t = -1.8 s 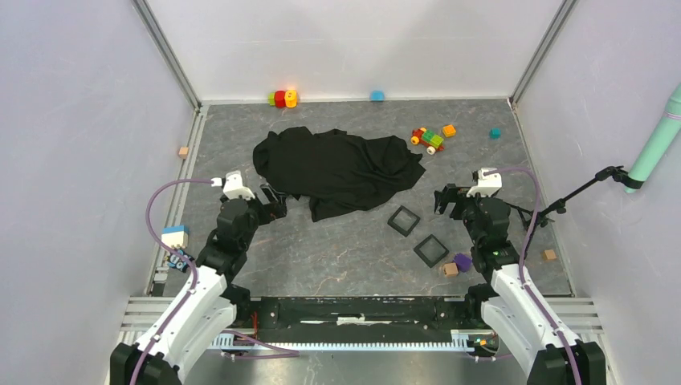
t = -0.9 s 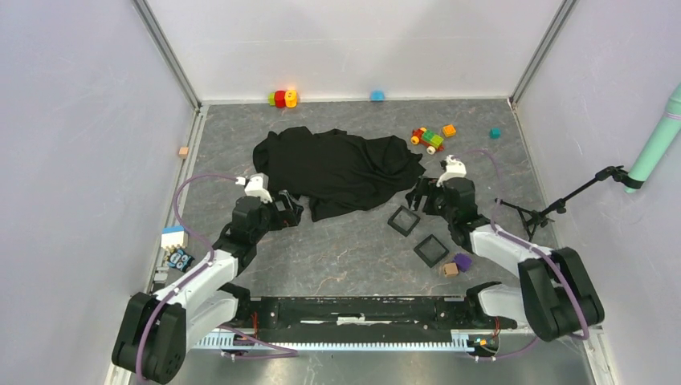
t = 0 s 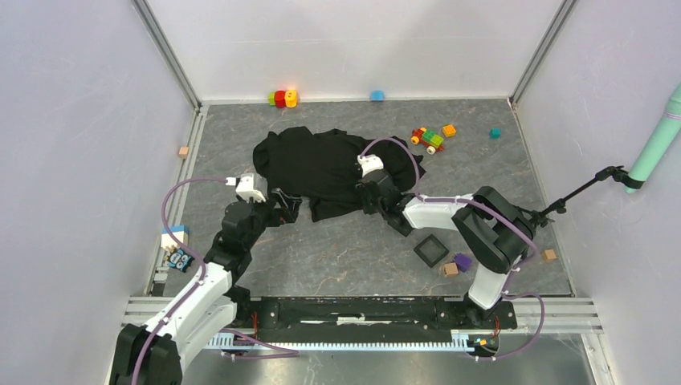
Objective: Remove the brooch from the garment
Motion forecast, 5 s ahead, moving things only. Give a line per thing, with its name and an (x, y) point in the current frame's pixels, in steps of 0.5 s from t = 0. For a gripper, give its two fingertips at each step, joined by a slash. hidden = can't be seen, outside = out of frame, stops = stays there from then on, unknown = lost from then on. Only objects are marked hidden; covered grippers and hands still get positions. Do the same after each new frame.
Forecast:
black garment: (336, 170) (338, 172) (340, 175) (343, 178) (328, 177) (325, 187) (319, 133) (336, 156) (344, 168) (331, 171) (327, 192)
robot's left gripper: (275, 200)/(298, 198) (281, 209)/(301, 206) (293, 208)/(306, 204) (294, 197)/(294, 197) (237, 121)/(237, 121) (219, 126)/(219, 126) (206, 58)/(206, 58) (215, 124)/(215, 124) (249, 115)/(249, 115) (242, 187)/(242, 187) (244, 229)/(259, 211)
robot's right gripper: (366, 198)/(366, 198) (393, 177)/(393, 177) (400, 182)/(400, 182) (405, 179)/(405, 179) (397, 128)/(397, 128) (391, 127)/(391, 127) (403, 72)/(403, 72) (393, 115)/(393, 115) (357, 112)/(357, 112) (372, 171)/(372, 171) (390, 221)/(390, 221)

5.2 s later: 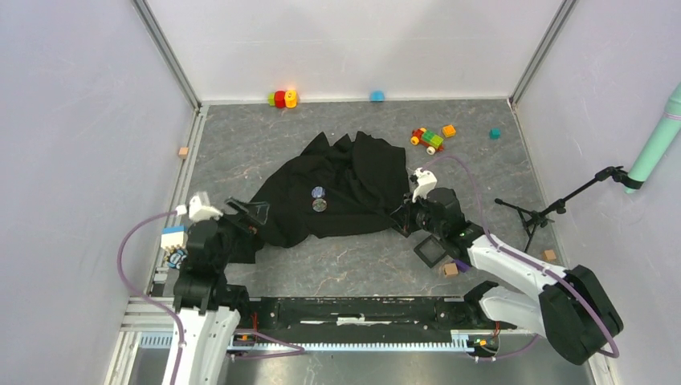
round gold brooch with white back: (319, 204) (319, 204) (319, 204) hidden hidden (326, 203) hidden hidden hidden (331, 213) hidden
robot's left gripper: (248, 218)/(266, 203) (254, 192)/(273, 180) (305, 199)/(326, 197) (308, 206)/(328, 207) (316, 200)/(322, 201) (314, 209)/(321, 209) (316, 202)/(336, 205) (319, 206)/(339, 211) (316, 207)/(331, 211) (313, 205)/(334, 211) (318, 211)/(336, 217)
robot's right gripper: (392, 214)/(393, 214) (375, 215)/(395, 203) (355, 212)/(370, 200) (358, 216)/(363, 212) stops

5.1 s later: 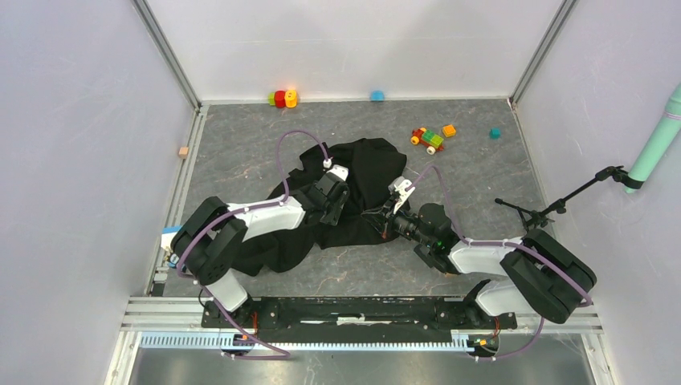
round gold brooch with white back: hidden hidden (317, 217) (323, 216) (328, 216) hidden hidden hidden (337, 210) (352, 205) (356, 208)
robot's left gripper: (318, 209)/(333, 214) (319, 206)/(320, 206) (316, 204)/(316, 204) (309, 205)/(309, 205) (313, 207)/(334, 210) (321, 208)/(338, 214) (323, 212)/(335, 217) (320, 211)/(331, 214) (343, 201)/(350, 202) (358, 200)/(358, 200) (359, 204)/(359, 203)

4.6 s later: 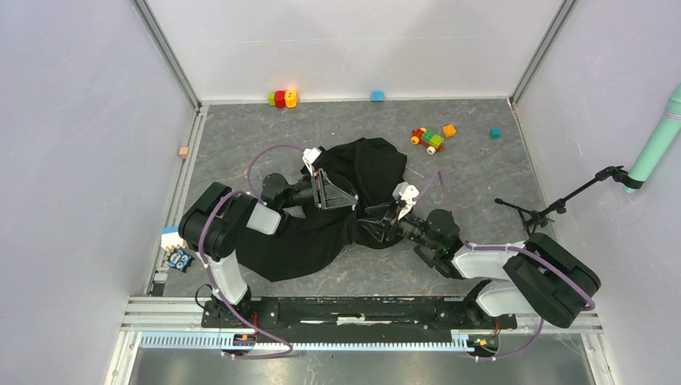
round gold brooch with white back: (354, 204) (356, 209) (358, 212) (359, 214) (358, 214) (358, 214) (357, 216) (353, 218) (349, 220) hidden hidden
robot's left gripper: (358, 201)/(358, 201) (359, 207)/(360, 206) (360, 213)/(363, 213) (360, 213)/(363, 213) (359, 211)/(362, 212) (355, 209)/(358, 211) (360, 214)/(363, 220) (346, 205)/(354, 213) (326, 198)/(348, 209) (330, 200)/(347, 202) (330, 221)/(342, 223)
robot's right gripper: (358, 219)/(364, 209) (359, 221)/(364, 212) (355, 222)/(360, 214) (356, 217)/(356, 217) (355, 220)/(356, 219) (351, 229)/(361, 211) (351, 221)/(353, 217) (350, 221)/(350, 221) (355, 220)/(355, 220) (344, 225)/(344, 225) (344, 226)/(344, 226)

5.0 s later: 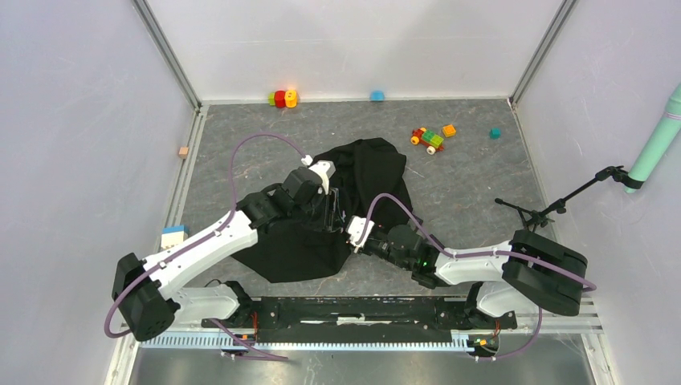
round gold brooch with white back: hidden hidden hidden (332, 228) (325, 211) (329, 188) (333, 181) (335, 181) (337, 183) (334, 192) (337, 198)
robot's left gripper: (329, 221)/(342, 223) (333, 221)/(343, 223) (335, 220)/(343, 221) (335, 222)/(335, 222) (319, 211)/(319, 211) (326, 186)/(326, 186) (326, 180)/(326, 180) (330, 182)/(330, 182) (332, 184)/(332, 184) (330, 194)/(330, 194) (331, 199)/(336, 206)
robot's right gripper: (344, 226)/(344, 226) (344, 227)/(344, 227) (344, 228)/(344, 228) (341, 233)/(345, 225) (345, 226)/(352, 212) (343, 212)/(352, 199) (345, 193)/(349, 184) (339, 189)/(340, 184) (335, 190)/(335, 188) (333, 198)/(333, 197) (337, 205)/(337, 202)

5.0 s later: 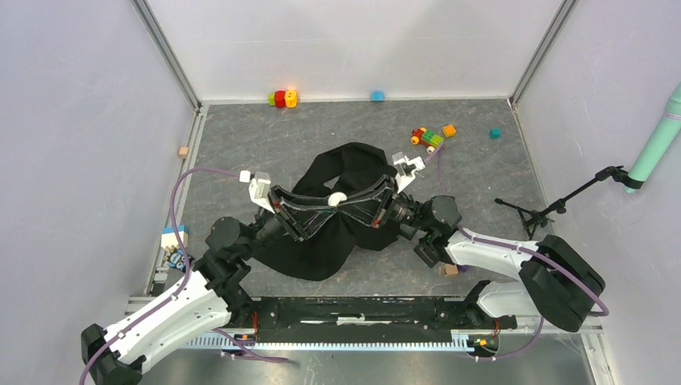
round gold brooch with white back: (337, 199) (337, 202) (336, 205) (335, 205) (334, 207) (333, 202) (334, 202) (330, 207) (324, 214) (318, 215) (313, 216)
robot's left gripper: (332, 200)/(337, 207) (337, 205)/(337, 205) (333, 205)/(333, 205) (335, 207)/(335, 207) (335, 211)/(335, 211) (335, 207)/(335, 207) (333, 202)/(333, 202) (333, 208)/(333, 208) (329, 207)/(329, 207) (315, 218)/(315, 218) (313, 215)/(313, 215)
robot's right gripper: (337, 206)/(337, 203) (337, 212)/(337, 209) (337, 213)/(336, 210) (336, 212)/(336, 211) (335, 214)/(334, 213) (333, 210)/(333, 209) (331, 209)/(332, 207) (335, 218)/(336, 215) (340, 207)/(342, 204) (340, 201)/(350, 192) (329, 227)/(331, 223)

